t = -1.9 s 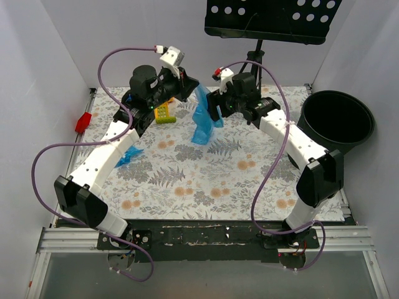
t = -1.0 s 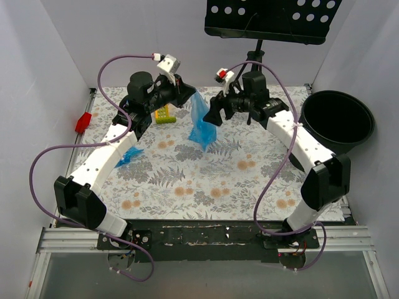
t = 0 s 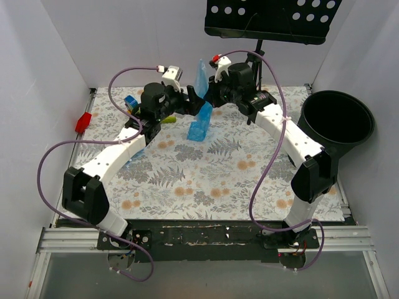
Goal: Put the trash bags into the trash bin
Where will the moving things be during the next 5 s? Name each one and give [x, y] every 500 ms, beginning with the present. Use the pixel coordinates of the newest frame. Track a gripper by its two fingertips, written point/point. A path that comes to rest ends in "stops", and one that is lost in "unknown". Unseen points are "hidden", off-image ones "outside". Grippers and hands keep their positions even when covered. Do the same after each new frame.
large blue trash bag: [201, 106] [198, 103] [205, 105] [217, 122] [227, 134] [225, 133] [219, 129] [221, 122] [225, 117] [227, 115] [226, 114]
robot's left gripper: [188, 96]/[204, 100] [188, 103]/[190, 104] [182, 102]/[183, 103] [181, 104]/[184, 105] [179, 98]/[191, 110] [224, 100]/[240, 112] [215, 92]/[232, 100] [199, 108]/[214, 117] [191, 118]/[207, 127] [204, 126]/[216, 132] [201, 129]/[202, 129]
robot's right gripper: [205, 97]/[205, 97] [218, 93]/[218, 93] [235, 102]/[235, 102] [251, 101]/[251, 101] [248, 102]/[248, 102] [233, 99]/[233, 99] [231, 99]/[231, 99] [238, 98]/[238, 98] [244, 94]/[244, 94] [243, 94]/[243, 94] [252, 96]/[252, 96]

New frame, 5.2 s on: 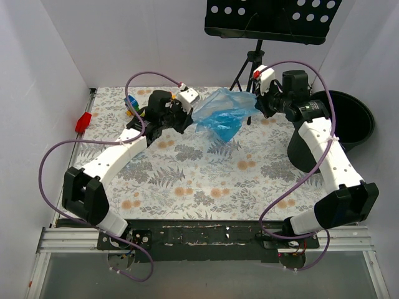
large blue trash bag: [224, 113] [218, 124] [220, 118] [209, 116] [197, 122] [196, 116] [195, 112] [197, 121] [211, 135] [214, 135] [216, 135]
robot's left gripper: [193, 121]/[193, 122] [171, 125]/[172, 126] [167, 113]/[167, 114] [183, 95]/[184, 95] [193, 100]/[194, 101] [191, 91]/[192, 91] [183, 82]/[184, 83] [168, 100]/[170, 102] [175, 97]/[182, 119] [192, 110]/[197, 125] [184, 130]/[184, 131]
robot's right gripper: [256, 105]/[256, 105] [261, 110]/[261, 110] [261, 115]/[261, 115] [252, 97]/[261, 89] [241, 125]/[247, 107] [221, 127]/[226, 110] [207, 106]/[213, 93] [212, 99]/[212, 99] [222, 112]/[222, 112] [223, 111]/[223, 111] [229, 114]/[229, 114]

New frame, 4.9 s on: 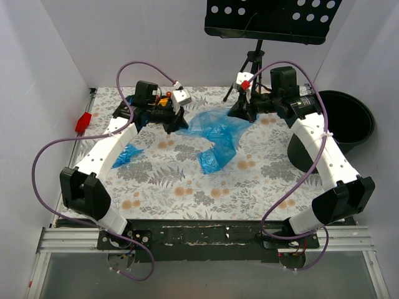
large blue trash bag: [217, 135] [213, 136] [215, 153] [214, 153] [215, 154] [212, 155] [210, 149] [209, 146] [204, 133] [211, 126] [217, 125]
robot's left gripper: [188, 126]/[188, 127] [174, 127]/[174, 128] [184, 93]/[188, 96] [210, 123]/[213, 131] [209, 123]/[207, 137] [208, 144]/[208, 145] [199, 132]/[199, 133] [201, 125]/[201, 126] [199, 124]/[199, 125] [186, 153]/[186, 155] [174, 158]/[175, 174]
robot's right gripper: [227, 113]/[227, 113] [242, 118]/[242, 118] [222, 152]/[222, 152] [221, 150]/[221, 150] [221, 146]/[221, 146] [222, 142]/[222, 142] [231, 115]/[238, 105] [203, 130]/[209, 123] [206, 126]/[206, 126] [234, 99]/[234, 99] [237, 78]/[237, 78]

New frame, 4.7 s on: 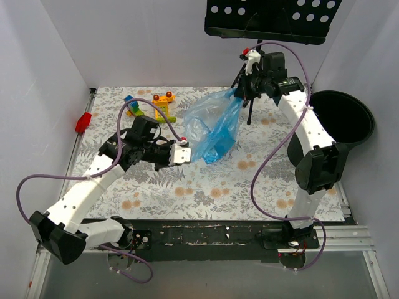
large blue trash bag: [213, 126] [220, 123] [227, 121] [225, 126] [222, 124] [211, 111] [205, 106] [203, 113] [205, 107] [213, 72] [207, 105]
robot's left gripper: [182, 162]/[181, 165] [175, 120]/[189, 143] [204, 107]/[221, 121] [222, 119]/[223, 121] [222, 113]/[223, 113] [214, 94]/[215, 94] [192, 80]/[193, 80] [176, 104]/[177, 104] [178, 73]/[179, 74] [169, 9]/[171, 11] [183, 166]/[184, 167]
robot's right gripper: [235, 94]/[235, 94] [233, 81]/[233, 81] [231, 85]/[231, 85] [228, 94]/[228, 94] [221, 104]/[231, 98] [225, 100]/[238, 94] [226, 108]/[237, 103] [248, 112]/[250, 112] [214, 79]/[214, 79] [221, 2]/[221, 2] [230, 166]/[230, 166]

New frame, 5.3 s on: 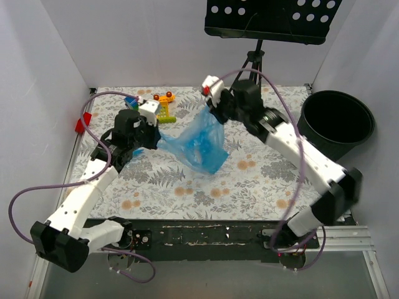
large blue trash bag: [199, 145] [180, 123] [175, 45] [184, 95] [197, 181] [191, 167] [180, 149] [172, 148] [166, 143] [154, 134] [149, 129]
robot's left gripper: [161, 135]/[162, 136] [145, 120]/[145, 120] outside [183, 186]/[184, 188] [169, 163]/[170, 164] [163, 143]/[164, 143] [156, 124]/[157, 124] [141, 119]/[141, 119] [140, 115]/[141, 115] [133, 102]/[133, 102] [129, 98]/[130, 98]
robot's right gripper: [208, 111]/[208, 111] [200, 105]/[200, 105] outside [220, 190]/[220, 187] [221, 172]/[228, 159] [205, 149]/[215, 135] [197, 141]/[209, 130] [188, 153]/[195, 140] [193, 146]/[204, 134] [188, 157]/[200, 146] [179, 138]/[190, 133]

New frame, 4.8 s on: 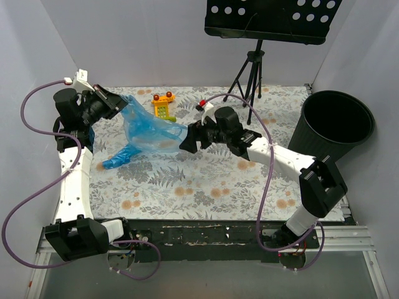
large blue trash bag: [149, 129] [148, 128] [158, 148] [156, 69] [186, 102] [186, 181] [179, 162] [159, 57] [162, 55] [175, 97] [183, 125]
robot's left gripper: [130, 98]/[130, 97] [124, 97]/[124, 96] [137, 136]/[137, 136] [116, 65]/[117, 64] [172, 122]/[172, 123] [173, 156]/[174, 157] [146, 162]/[147, 163] [101, 29]/[102, 30] [178, 170]/[179, 171] [160, 140]/[161, 141] [140, 119]/[141, 120]
robot's right gripper: [180, 145]/[191, 138] [187, 140]/[193, 138] [192, 141]/[192, 141] [199, 56]/[199, 56] [202, 103]/[202, 103] [213, 165]/[213, 165] [219, 148]/[219, 148] [199, 28]/[199, 28] [222, 197]/[222, 197] [221, 145]/[221, 145] [231, 121]/[231, 121]

